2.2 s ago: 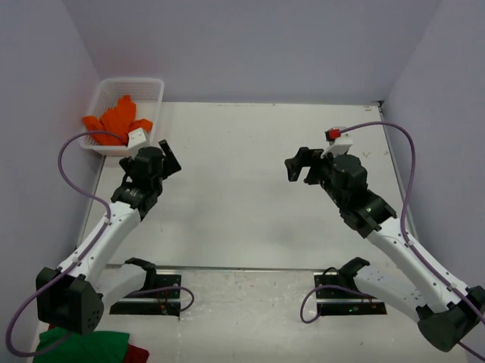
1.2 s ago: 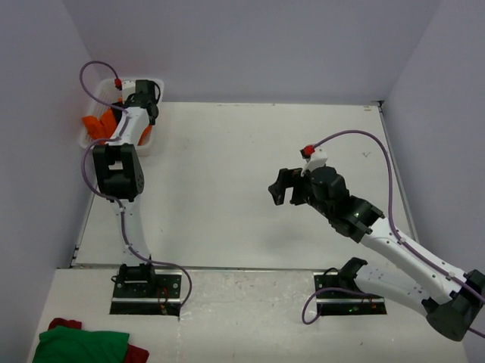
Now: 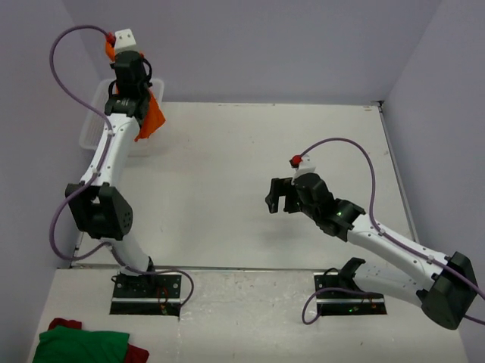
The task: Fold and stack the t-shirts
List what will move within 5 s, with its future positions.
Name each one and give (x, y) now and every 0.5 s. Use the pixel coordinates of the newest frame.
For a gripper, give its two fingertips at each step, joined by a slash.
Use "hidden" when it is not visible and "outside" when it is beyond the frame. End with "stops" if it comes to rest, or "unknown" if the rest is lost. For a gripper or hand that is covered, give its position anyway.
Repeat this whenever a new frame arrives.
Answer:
orange t-shirt: (138, 98) (182, 92) (235, 149) (262, 177) (259, 191) (259, 191) (259, 191) (258, 188) (263, 189) (271, 190) (282, 188)
robot's left gripper: (133, 74)/(133, 74) (162, 69)/(162, 69) (255, 138)/(255, 138) (218, 127)/(245, 128) (199, 169)/(221, 169) (197, 192)/(219, 192) (198, 191)/(220, 191) (206, 205)/(227, 205) (230, 203)/(235, 204) (216, 191)/(216, 191) (186, 148)/(186, 148)
robot's right gripper: (266, 199)/(290, 195) (276, 189)/(303, 188) (275, 189)/(302, 189) (276, 188)/(304, 188) (280, 206)/(298, 207) (293, 214)/(310, 219) (300, 221)/(300, 221) (297, 163)/(297, 163) (303, 163)/(303, 163) (316, 157)/(316, 157) (330, 137)/(330, 137)

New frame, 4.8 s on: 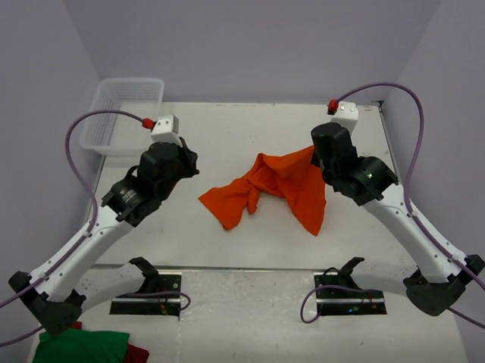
orange t-shirt: (274, 189) (291, 188) (289, 188) (286, 189) (277, 184) (256, 174) (250, 175) (259, 184) (254, 180) (250, 193) (254, 202)
robot's left gripper: (196, 155)/(196, 155) (205, 178)/(227, 180) (222, 187)/(241, 191) (239, 193)/(239, 193) (221, 146)/(221, 146) (174, 138)/(174, 138) (169, 135)/(169, 135) (212, 163)/(212, 163) (202, 151)/(202, 151) (195, 141)/(195, 141) (216, 165)/(216, 165)
robot's right gripper: (322, 146)/(322, 146) (327, 138)/(327, 138) (322, 141)/(322, 141) (322, 142)/(322, 142) (325, 141)/(325, 141) (351, 130)/(351, 130) (345, 141)/(345, 141) (320, 153)/(320, 153) (325, 156)/(325, 156) (325, 159)/(325, 159) (297, 168)/(297, 168)

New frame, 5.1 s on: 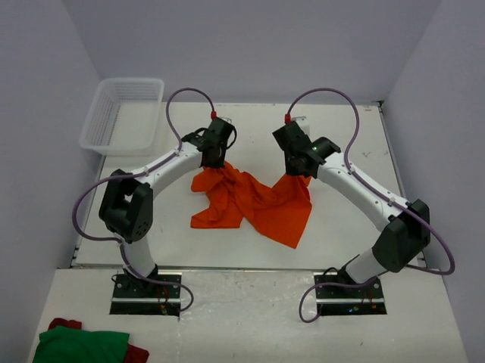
orange t-shirt: (255, 203) (252, 193) stops
robot's left gripper: (215, 164)/(215, 164) (212, 141)/(215, 142) (195, 138)/(222, 139) (198, 178)/(221, 181) (194, 173)/(218, 174) (194, 172)/(218, 174) (194, 172)/(218, 173) (191, 189)/(215, 190) (183, 211)/(200, 209) (186, 207)/(200, 204) (186, 205)/(198, 202)
robot's right gripper: (297, 168)/(297, 168) (293, 168)/(293, 168) (288, 164)/(313, 163) (316, 166)/(328, 168) (321, 172)/(329, 175) (315, 175)/(322, 179) (317, 173)/(320, 175) (318, 171)/(318, 171) (314, 164)/(314, 164) stops

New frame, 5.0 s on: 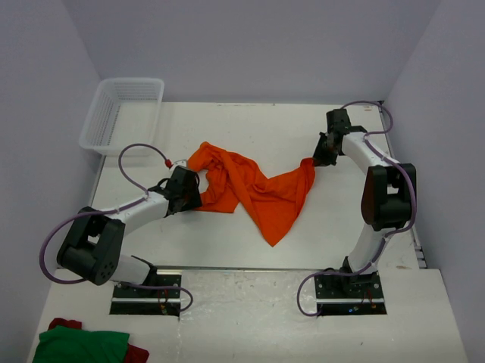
orange t-shirt: (252, 191) (252, 191) (253, 190) (253, 190) (252, 190) (245, 162) (219, 144) (228, 164) (248, 133) (228, 153) (231, 166)
robot's left gripper: (186, 205)/(198, 202) (186, 204)/(195, 202) (186, 204)/(192, 202) (188, 207)/(194, 205) (191, 209)/(191, 209) (181, 156)/(181, 156) (96, 113)/(96, 113) (195, 115)/(195, 115) (163, 115)/(163, 115) (93, 108)/(93, 108) (117, 88)/(117, 88)
robot's right gripper: (314, 165)/(314, 165) (314, 165)/(314, 165) (316, 162)/(316, 162) (316, 162)/(316, 162) (316, 162)/(316, 162) (327, 132)/(327, 132) (368, 97)/(368, 97) (332, 115)/(332, 115) (348, 109)/(348, 109) (360, 118)/(360, 118) (381, 101)/(381, 101)

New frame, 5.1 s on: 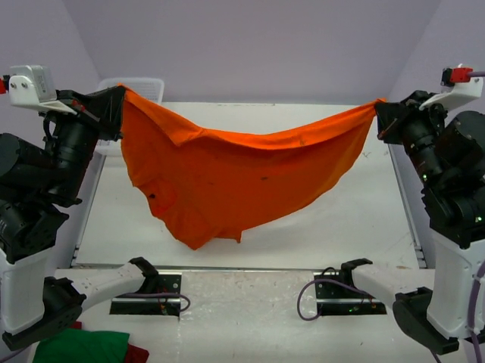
orange t-shirt: (232, 168) (244, 163) (257, 158) (267, 136) (266, 77) (243, 121) (255, 134) (253, 84) (265, 120) (261, 144) (260, 154)
robot's left gripper: (120, 85)/(120, 85) (88, 72)/(88, 72) (164, 38)/(164, 38) (186, 44)/(186, 44) (164, 17)/(164, 17) (111, 3)/(111, 3) (182, 13)/(182, 13) outside (210, 136)/(210, 136) (192, 172)/(192, 172) (214, 200)/(214, 200)
robot's right gripper: (381, 102)/(381, 102) (403, 127)/(403, 127) (376, 106)/(376, 106) (340, 50)/(340, 50) (366, 46)/(366, 46) (397, 57)/(397, 57) (337, 49)/(337, 49) (361, 44)/(361, 44) (333, 131)/(333, 131) (339, 167)/(339, 167) (340, 186)/(340, 186)

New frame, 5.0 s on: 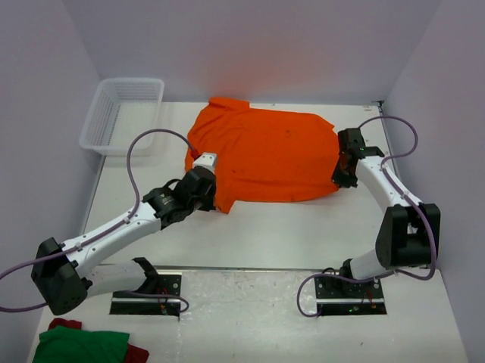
orange t-shirt: (260, 154) (259, 161) (259, 163) (259, 164) (260, 162) (261, 155) (262, 147) stops
robot's left gripper: (214, 198)/(214, 198) (202, 217)/(202, 217) (203, 222)/(203, 222) (203, 220)/(203, 220) (205, 201)/(205, 201) (197, 158)/(197, 158) (196, 137)/(196, 137) (204, 127)/(204, 127) (187, 117)/(211, 117) (194, 152)/(194, 152) (196, 171)/(196, 171)
robot's right gripper: (340, 185)/(340, 185) (344, 192)/(344, 192) (347, 194)/(347, 194) (341, 200)/(341, 200) (340, 189)/(340, 189) (348, 175)/(348, 175) (350, 164)/(350, 164) (348, 156)/(348, 156) (340, 141)/(358, 146) (344, 152)/(344, 152) (317, 162)/(317, 162)

